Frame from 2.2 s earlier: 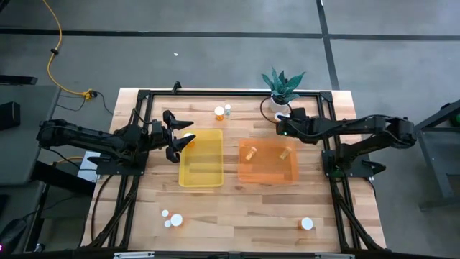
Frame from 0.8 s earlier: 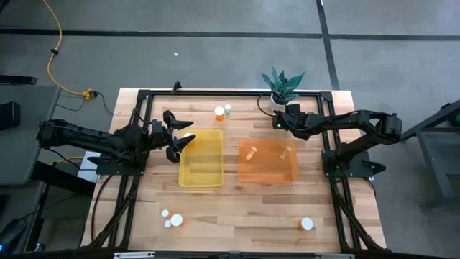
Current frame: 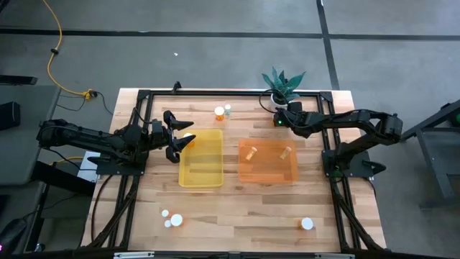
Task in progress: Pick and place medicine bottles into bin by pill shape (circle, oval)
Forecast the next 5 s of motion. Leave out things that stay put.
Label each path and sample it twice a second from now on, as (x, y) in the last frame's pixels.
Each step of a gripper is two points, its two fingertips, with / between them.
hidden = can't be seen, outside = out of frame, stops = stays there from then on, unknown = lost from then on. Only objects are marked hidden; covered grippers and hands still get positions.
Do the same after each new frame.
robot's right gripper: (287, 114)/(294, 114) (288, 116)/(293, 116) (297, 118)/(303, 117) (302, 122)/(307, 119) (308, 121)/(316, 114) (307, 123)/(312, 113) (302, 124)/(307, 117) (305, 125)/(310, 118) (303, 119)/(311, 117) (308, 118)/(316, 118) (310, 119)/(318, 121)

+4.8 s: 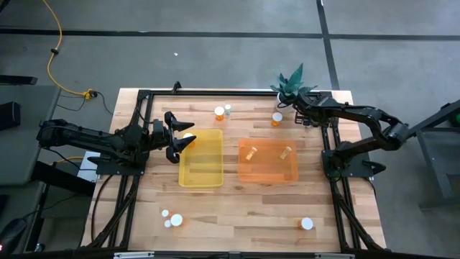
small purple bottle: (308, 125) (308, 125) (308, 125) (308, 125) (308, 125) hidden hidden hidden hidden hidden (259, 114)
robot's right gripper: (311, 122)/(320, 123) (310, 119)/(319, 121) (311, 118)/(319, 121) (311, 119)/(319, 123) (310, 123)/(317, 126) (310, 123)/(315, 125) (314, 120)/(318, 121) (315, 109)/(318, 111) (312, 96)/(315, 98) (289, 88)/(291, 88) (256, 118)/(258, 115)

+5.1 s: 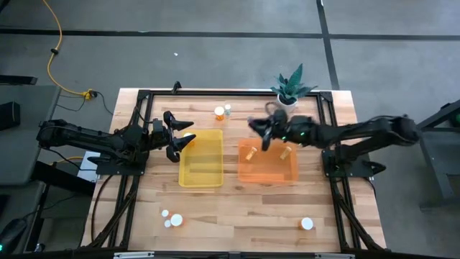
small purple bottle: (251, 121) (225, 142) (207, 156) (207, 163) stops
robot's left gripper: (194, 123)/(196, 135) (194, 123)/(196, 135) (194, 124)/(196, 136) (194, 124)/(196, 136) (194, 124)/(196, 136) (195, 126)/(197, 138) (194, 131)/(194, 143) (193, 129)/(194, 141) (193, 129)/(194, 141) (196, 143)/(196, 155) (179, 186)/(174, 199)
robot's right gripper: (248, 124)/(250, 121) (223, 149)/(224, 146) (207, 161)/(208, 157) (206, 165)/(207, 161) (206, 166)/(207, 158) (218, 161)/(219, 149) (242, 151)/(243, 138) stops

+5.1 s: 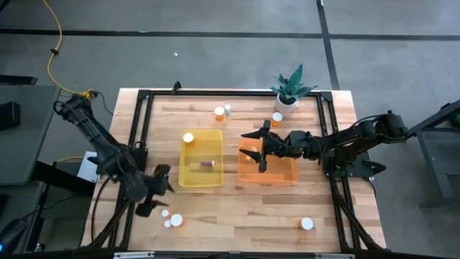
small pink bottle: (167, 214) (167, 214) (167, 214) (167, 214) (167, 214) (166, 206) (174, 188) (196, 172) (221, 158) (241, 162) (247, 166)
robot's left gripper: (174, 192)/(169, 205) (163, 203)/(157, 216) (167, 207)/(161, 218) (170, 208)/(164, 220) (169, 210)/(165, 218) (167, 208)/(164, 213) (175, 171)/(175, 177) (188, 152)/(189, 157) (218, 152)/(218, 158) (238, 155)/(238, 160) (247, 164)/(247, 169)

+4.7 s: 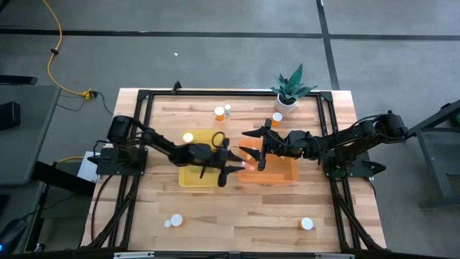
robot's left gripper: (245, 162)/(245, 167) (245, 165)/(244, 170) (244, 161)/(244, 169) (230, 148)/(231, 158) (198, 128)/(201, 139) (194, 127)/(196, 137) stops
robot's right gripper: (239, 146)/(241, 134) (239, 146)/(241, 134) (239, 147)/(241, 134) (239, 147)/(241, 134) (239, 147)/(241, 134) (239, 147)/(241, 134) (239, 144)/(243, 132) (242, 134)/(251, 120) (258, 118)/(272, 112) (268, 118)/(282, 116) (268, 118)/(282, 116)

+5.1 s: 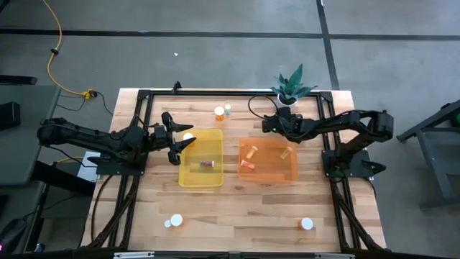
orange bottle with white cap: hidden hidden hidden hidden (248, 127) (233, 139) (218, 150) (216, 152) stops
robot's right gripper: (268, 118)/(282, 116) (269, 117)/(282, 115) (272, 117)/(281, 116) (257, 117)/(264, 114) (245, 128)/(251, 122) (217, 149)/(220, 141) (211, 157)/(214, 148) (212, 159)/(215, 148) (217, 152)/(221, 139) (239, 143)/(243, 130) (239, 144)/(242, 130)

